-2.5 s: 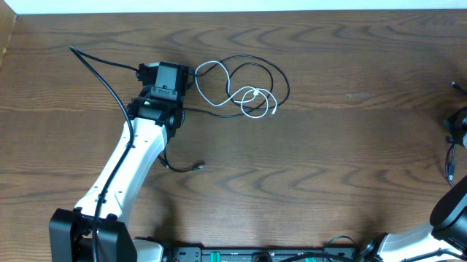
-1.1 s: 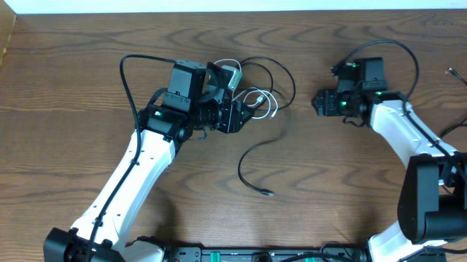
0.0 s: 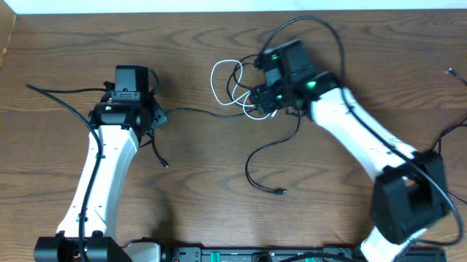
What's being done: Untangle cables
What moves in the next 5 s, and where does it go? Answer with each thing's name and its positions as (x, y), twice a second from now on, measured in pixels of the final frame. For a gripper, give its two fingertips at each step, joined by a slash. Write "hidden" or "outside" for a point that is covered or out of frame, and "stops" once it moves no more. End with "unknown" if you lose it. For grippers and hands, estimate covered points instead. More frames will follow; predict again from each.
robot's right gripper: (249, 99)/(268, 89) (234, 110)/(249, 101) (235, 110)/(248, 104) (242, 107)/(242, 107) (250, 98)/(250, 98) (253, 92)/(260, 89) (239, 107)/(248, 103) (239, 109)/(248, 106) (242, 108)/(247, 106) (242, 110)/(242, 110) (242, 83)/(242, 83)

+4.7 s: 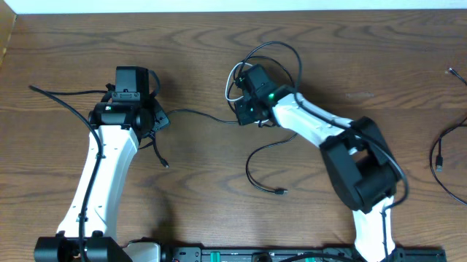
white cable: (249, 96) (249, 101) (249, 108) (249, 109) (249, 109) (249, 109) (249, 109) (249, 109) (248, 109) (246, 108) (250, 101)
long black cable: (246, 117) (247, 117) (247, 117) (247, 117) (247, 117) (247, 117) (247, 117) (247, 117) (246, 119) (245, 123) (242, 127)
robot's right gripper: (243, 111)/(243, 111) (252, 65)/(252, 65) (362, 29)/(362, 29) (299, 66)/(307, 66) (249, 91)/(265, 89) (242, 98)/(258, 96) (248, 107)/(265, 105) (253, 103)/(270, 99) (258, 105)/(269, 103) (263, 112)/(263, 112) (255, 91)/(255, 91)

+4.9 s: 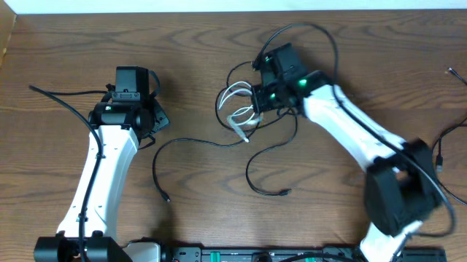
white cable: (243, 107) (279, 79) (364, 68) (431, 78) (428, 100) (451, 108) (451, 116) (438, 128) stops
robot's left gripper: (140, 127)/(158, 117) (140, 127)/(158, 117) (140, 126)/(158, 117) (140, 126)/(158, 117) (140, 126)/(158, 117) (140, 126)/(158, 117) (140, 126)/(158, 117) (140, 127)/(158, 117) (135, 132)/(154, 123) (121, 141)/(141, 132) (110, 148)/(129, 138)
robot's right gripper: (253, 98)/(253, 98) (286, 56)/(286, 56) (425, 16)/(425, 16) (450, 60)/(450, 60) outside outside outside outside (416, 84)/(433, 99) (298, 91)/(321, 91) (252, 114)/(276, 113)

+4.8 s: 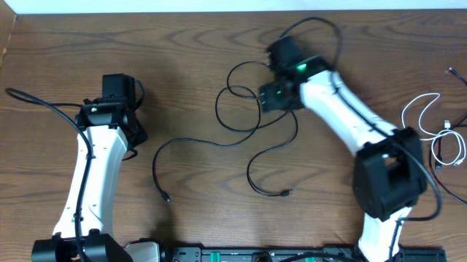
long black cable: (242, 127) (243, 128) (244, 129) (254, 130) (270, 132) (277, 140) (277, 147) (277, 148) (276, 147) (272, 143) (280, 137)
robot's right gripper: (263, 105)/(288, 103) (246, 123)/(269, 125) (258, 131)/(266, 133) (282, 124)/(282, 124) (312, 98)/(312, 98) (306, 131)/(306, 131) (315, 147)/(322, 147) (303, 152)/(328, 154) (307, 145)/(320, 147) (306, 137)/(307, 137) (305, 140)/(305, 140)

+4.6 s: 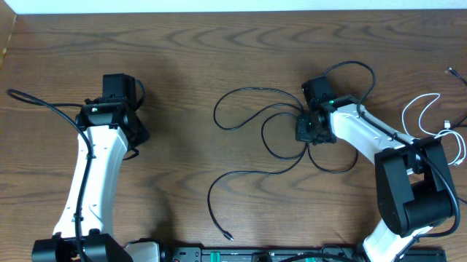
long black cable: (271, 143) (282, 136) (293, 129) (325, 121) (339, 124) (349, 131) (350, 137) stops
robot's right gripper: (307, 137)/(307, 137) (306, 143)/(306, 143) (324, 101)/(324, 101) (396, 84)/(396, 84) (454, 82)/(454, 82) outside (408, 84)/(422, 96) (311, 129)/(332, 129) (296, 156)/(316, 147) (300, 164)/(311, 159) (305, 172)/(316, 169)

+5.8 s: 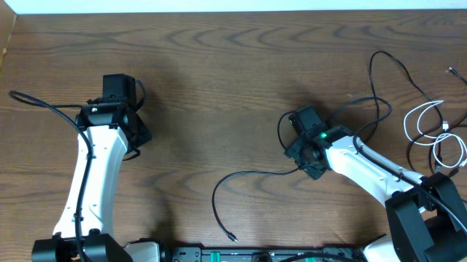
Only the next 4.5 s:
long black cable: (351, 136) (351, 136) (351, 137) (353, 139) (369, 127) (403, 127) (418, 131) stops
robot's right gripper: (293, 154)/(308, 169) (300, 148)/(312, 167) (310, 163)/(315, 169) (317, 167)/(317, 167) (361, 109)/(361, 109) outside outside (453, 108)/(466, 131) (343, 152)/(371, 160) (324, 181)/(352, 183)

